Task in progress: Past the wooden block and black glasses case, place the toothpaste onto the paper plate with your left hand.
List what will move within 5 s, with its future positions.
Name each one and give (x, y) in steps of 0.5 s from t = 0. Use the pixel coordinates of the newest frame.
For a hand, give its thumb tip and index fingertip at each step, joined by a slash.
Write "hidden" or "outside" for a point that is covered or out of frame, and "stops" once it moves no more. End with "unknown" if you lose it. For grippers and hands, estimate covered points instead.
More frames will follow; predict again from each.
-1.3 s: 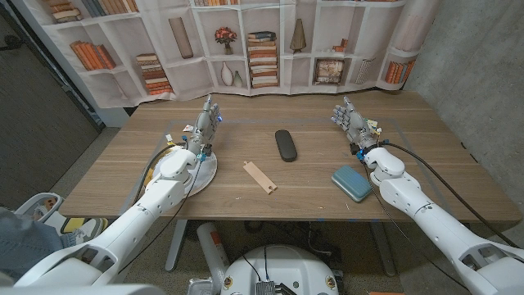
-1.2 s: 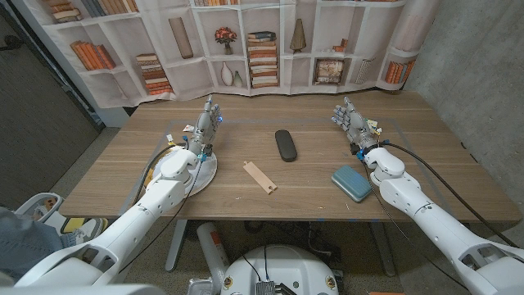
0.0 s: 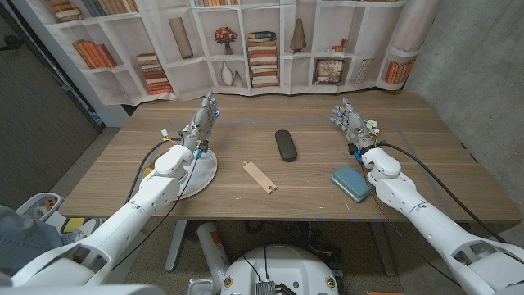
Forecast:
left robot hand: (210, 93)/(214, 98) (204, 93)/(208, 98) (199, 93)/(201, 97) (192, 93)/(195, 97) (187, 93)/(188, 96) (183, 93)/(182, 94) (179, 93)/(174, 93) (177, 95)/(169, 93) (177, 97)/(167, 93) (179, 99)/(165, 93) (181, 101)/(163, 93)

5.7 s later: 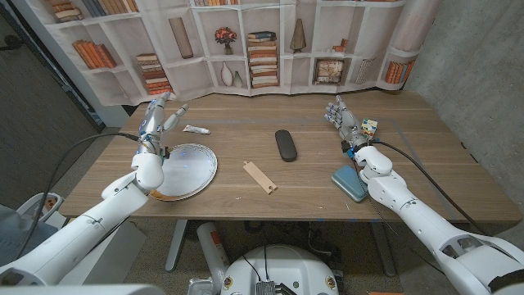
left robot hand: (187, 106)/(169, 93) (190, 107)/(173, 93) (193, 109)/(176, 94) (195, 111)/(179, 96) (196, 114)/(181, 98) (199, 117)/(184, 99) (201, 121)/(189, 101) (200, 125)/(193, 103) (199, 129)/(193, 105) (198, 131)/(194, 109) (197, 132)/(195, 112)

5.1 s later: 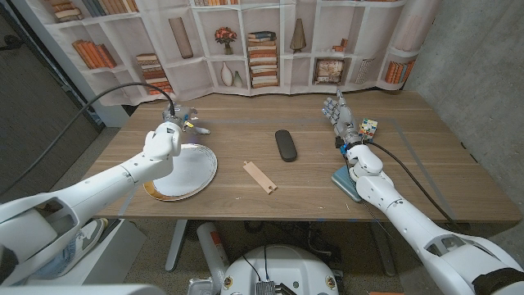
white toothpaste tube: (196, 129) (197, 129) (197, 129) (197, 129) (197, 129) (196, 131) (194, 126) (192, 120) (190, 115) (187, 112) (186, 111)
left robot hand: (197, 132)/(196, 112) (199, 132)/(199, 116) (201, 133)/(201, 120) (202, 133)/(202, 122) (202, 133)/(202, 124) (201, 135)/(200, 126) (199, 130)/(198, 121) (198, 123)/(197, 115) (195, 118)/(194, 111) (191, 116)/(190, 109) (190, 115)/(188, 107)

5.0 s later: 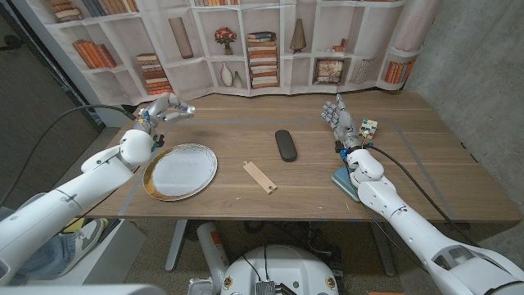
white toothpaste tube: (186, 111) (185, 111) (186, 117) (187, 123) (187, 130) (186, 137) (184, 145) (182, 150) (181, 154) (185, 159) (190, 164)
left robot hand: (190, 115)/(188, 107) (188, 116)/(187, 109) (189, 122)/(189, 115) (190, 128)/(191, 120) (189, 135)/(190, 127) (189, 142)/(189, 134) (187, 148)/(188, 140) (185, 153)/(187, 145) (186, 157)/(188, 149) stops

